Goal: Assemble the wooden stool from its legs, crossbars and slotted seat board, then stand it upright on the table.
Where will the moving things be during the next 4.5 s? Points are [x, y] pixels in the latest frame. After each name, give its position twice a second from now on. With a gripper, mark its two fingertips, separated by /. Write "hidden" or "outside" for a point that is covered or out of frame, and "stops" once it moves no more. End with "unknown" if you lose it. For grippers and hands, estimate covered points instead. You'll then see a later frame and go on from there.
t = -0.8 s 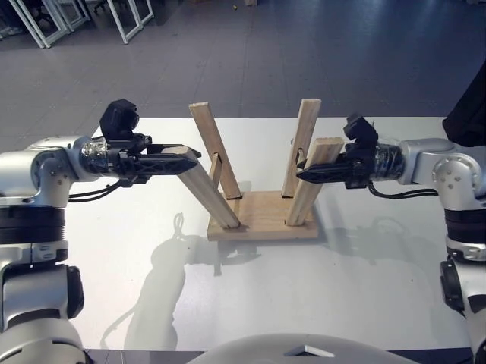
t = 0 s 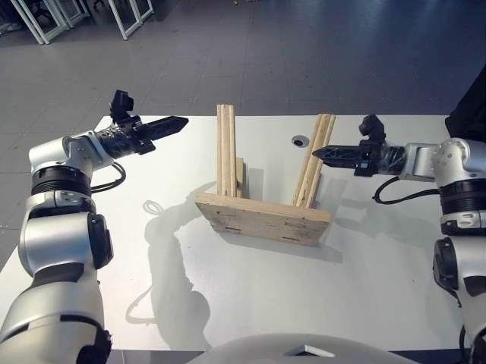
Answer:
wooden stool: [266, 187] [266, 187] [266, 187] [265, 185] [262, 177] [260, 169] stops
left gripper: [188, 120]/[185, 123] [169, 228]/[163, 210] [200, 224]/[194, 206] [218, 220]/[213, 203] [208, 196]/[204, 188] [197, 150]/[193, 161] [200, 113]/[194, 149] [181, 97]/[176, 125] [173, 98]/[156, 109] [182, 109]/[146, 111]
right gripper: [312, 153]/[317, 155] [355, 222]/[368, 200] [323, 237]/[333, 214] [304, 237]/[311, 217] [311, 202]/[315, 194] [319, 158]/[324, 167] [321, 132]/[327, 161] [333, 112]/[334, 141] [339, 110]/[351, 126] [333, 123]/[371, 124]

